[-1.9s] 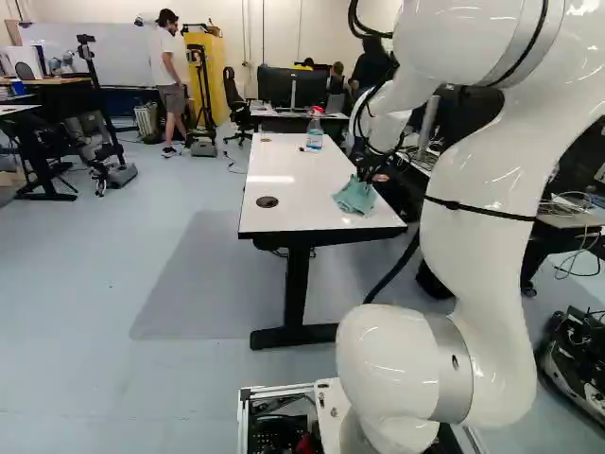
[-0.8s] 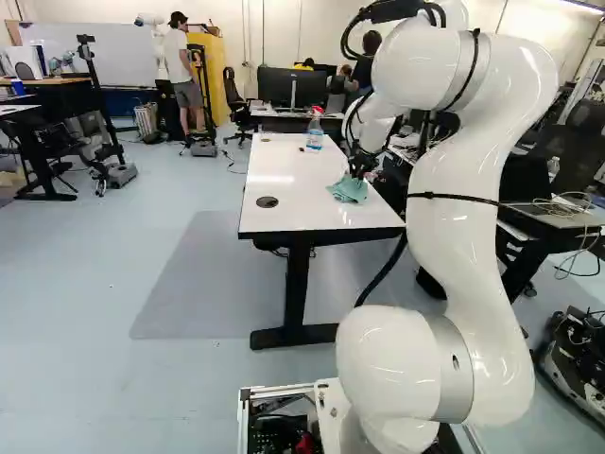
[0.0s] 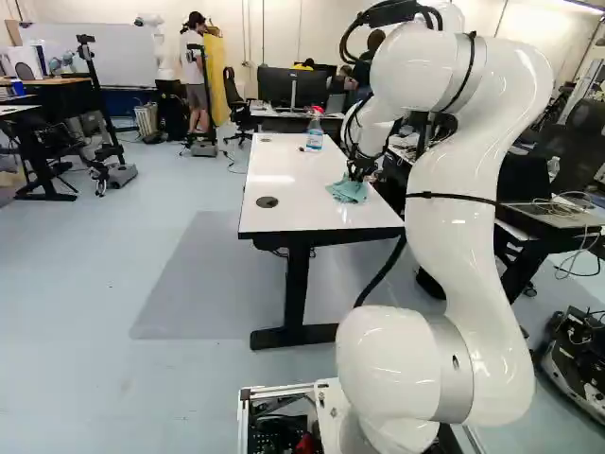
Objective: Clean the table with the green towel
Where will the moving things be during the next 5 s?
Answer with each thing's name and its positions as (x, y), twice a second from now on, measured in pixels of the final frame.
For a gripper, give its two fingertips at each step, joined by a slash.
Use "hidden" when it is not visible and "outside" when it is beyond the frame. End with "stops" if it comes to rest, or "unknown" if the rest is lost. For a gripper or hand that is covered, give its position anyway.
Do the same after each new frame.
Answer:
green towel: (347, 190) (345, 195) (348, 200) (357, 200) (359, 197) (356, 193) (348, 190) (340, 192) (340, 197) (342, 201) (343, 200)
robot's right gripper: (352, 186)/(355, 186) (349, 190)/(351, 191) (352, 196)/(355, 197) (364, 198)/(366, 198) (368, 194)/(370, 194) (361, 188)/(364, 188) (351, 184)/(353, 185) (343, 187)/(346, 187) (344, 192)/(347, 193) (347, 196)/(350, 196) (349, 190)/(352, 190)

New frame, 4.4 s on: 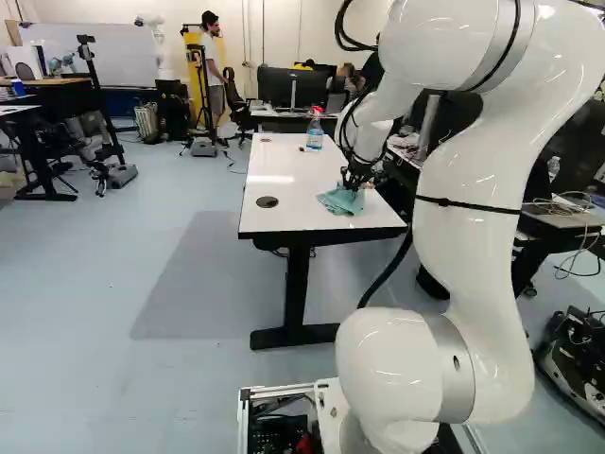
green towel: (341, 201) (343, 201) (345, 201) (346, 204) (344, 207) (341, 207) (328, 198) (313, 194) (298, 191) (284, 189) (274, 191)
robot's right gripper: (347, 196)/(350, 196) (348, 191)/(351, 191) (352, 187)/(355, 188) (352, 191)/(355, 192) (349, 196)/(352, 196) (347, 194)/(350, 194) (333, 185)/(336, 185) (317, 181)/(320, 181) (303, 178)/(305, 178) (288, 176)/(291, 176) (275, 177)/(277, 176)

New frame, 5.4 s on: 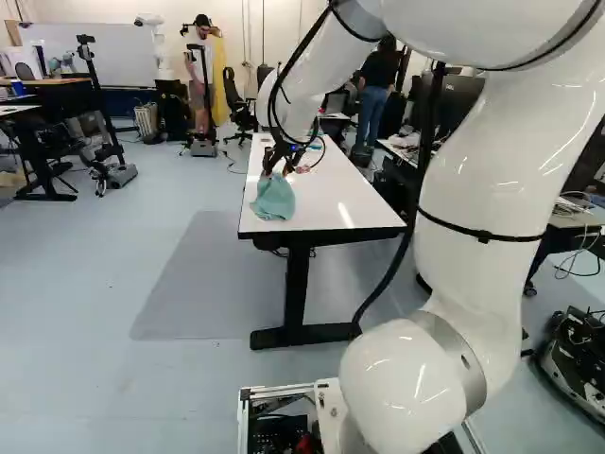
robot's right gripper: (272, 177)/(280, 176) (259, 175)/(294, 172) (260, 175)/(295, 172) (268, 169)/(304, 167) (282, 172)/(319, 171) (297, 175)/(335, 174) (301, 176)/(338, 175) (301, 178)/(338, 178) (302, 183)/(339, 183) (304, 189)/(341, 189) (306, 197)/(345, 196)

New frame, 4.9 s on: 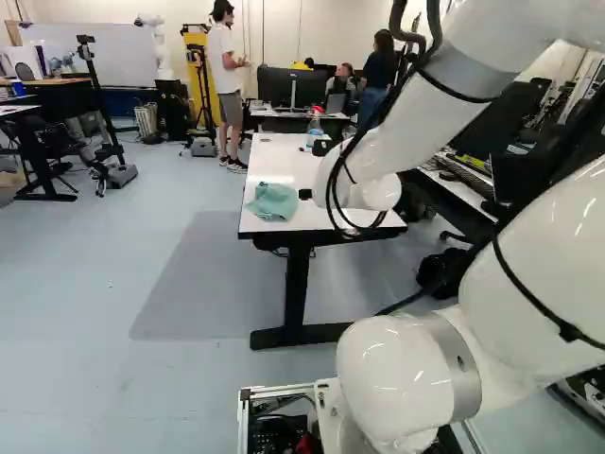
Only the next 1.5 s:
robot's right gripper: (306, 195)/(344, 195) (308, 201)/(347, 201) (309, 205)/(350, 205) (310, 207)/(351, 207)

